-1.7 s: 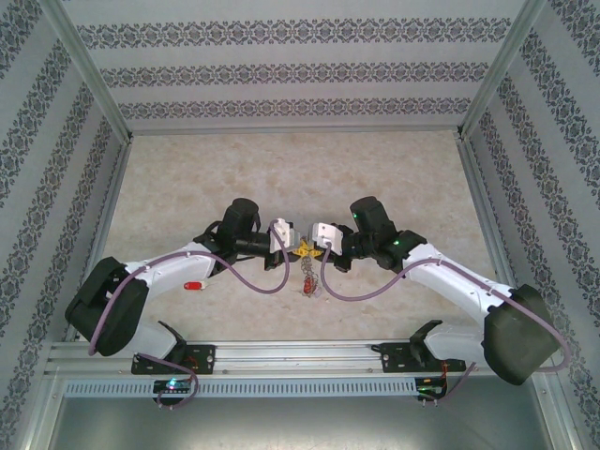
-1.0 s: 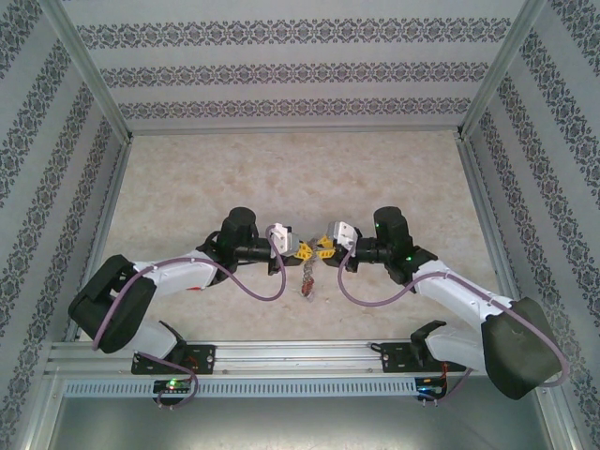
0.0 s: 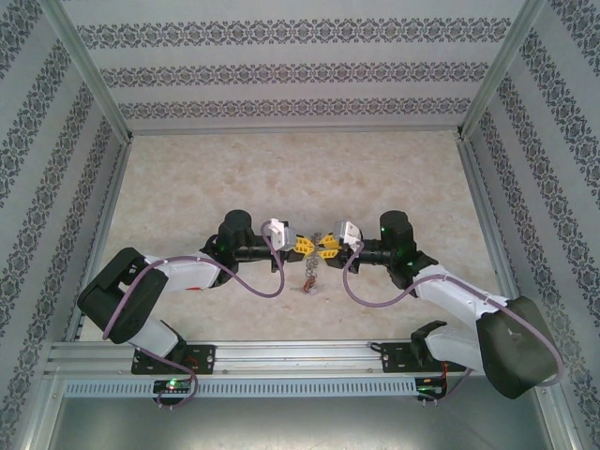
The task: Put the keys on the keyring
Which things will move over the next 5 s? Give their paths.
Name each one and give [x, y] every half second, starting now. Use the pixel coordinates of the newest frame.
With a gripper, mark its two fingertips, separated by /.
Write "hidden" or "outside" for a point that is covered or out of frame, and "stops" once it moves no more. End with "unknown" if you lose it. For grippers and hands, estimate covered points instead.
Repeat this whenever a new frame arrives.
large metal keyring: [312, 262] [312, 260] [310, 262] [307, 266] [310, 265] [310, 261] [306, 262] [300, 265] stops
key with red tag: [307, 285] [312, 282] [315, 282] [316, 285] [316, 286] [315, 286] [311, 290] [306, 296] stops
robot's left gripper: [313, 248]/[313, 249] [314, 246]/[314, 246] [312, 244]/[313, 251] [310, 250]/[310, 251] [310, 250]/[310, 251] [313, 246]/[313, 246] [302, 222]/[310, 256] [240, 209]/[271, 222] [183, 262]/[214, 246] [184, 281]/[201, 268] [194, 292]/[203, 285]
robot's right gripper: [317, 253]/[319, 245] [314, 252]/[315, 247] [313, 253]/[313, 253] [311, 253]/[311, 253] [313, 255]/[315, 249] [312, 250]/[313, 245] [310, 255]/[310, 255] [303, 251]/[303, 251] [296, 255]/[296, 255] stops

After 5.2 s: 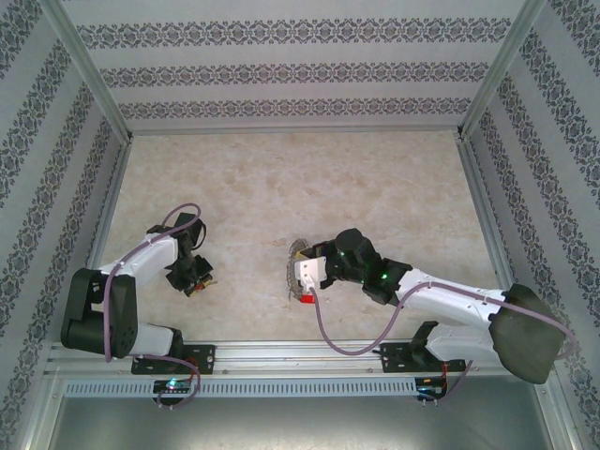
large metal keyring: [298, 268] [298, 269] [299, 270] [302, 270] [304, 271] [300, 274] [301, 276] [300, 278] [298, 280] stops
key with red tag: [306, 299] [309, 300] [310, 300] [312, 300] [312, 302] [310, 304] [310, 307] [295, 310] [288, 313] stops
second key with red tag: [200, 285] [202, 285] [203, 284] [220, 268] [250, 258] [276, 255] [287, 257] [291, 260] [292, 261] stops
robot's left gripper: [196, 291]/[204, 285] [198, 293]/[205, 288] [201, 291]/[202, 290] [211, 275]/[211, 274] [253, 248]/[254, 249] [279, 257]/[279, 258] [289, 258]/[289, 259] [289, 261]/[289, 261] [289, 260]/[289, 260] [293, 265]/[292, 265] [292, 266]/[292, 266]
robot's right gripper: [297, 258]/[297, 258] [298, 261]/[298, 261] [299, 262]/[299, 262] [300, 262]/[300, 262] [303, 262]/[303, 262] [303, 266]/[303, 266] [302, 266]/[302, 266] [301, 268]/[301, 268] stops

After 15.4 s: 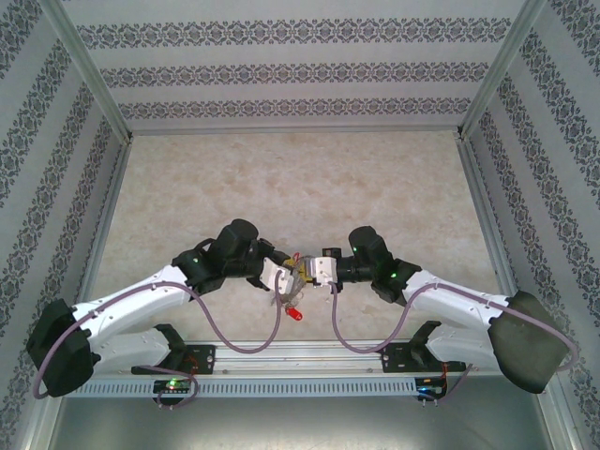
key with red tag: [292, 312] [289, 312] [288, 313] [307, 315] [306, 315] [301, 309] [296, 303] stops
robot's right gripper: [299, 273]/[299, 273] [299, 273]/[299, 273] [302, 271]/[302, 271] [302, 271]/[302, 271] [301, 270]/[301, 270] [301, 270]/[301, 270] [301, 271]/[301, 265] [302, 265]/[303, 258] [302, 263]/[303, 256] [298, 264]/[299, 258] [296, 259]/[296, 259]

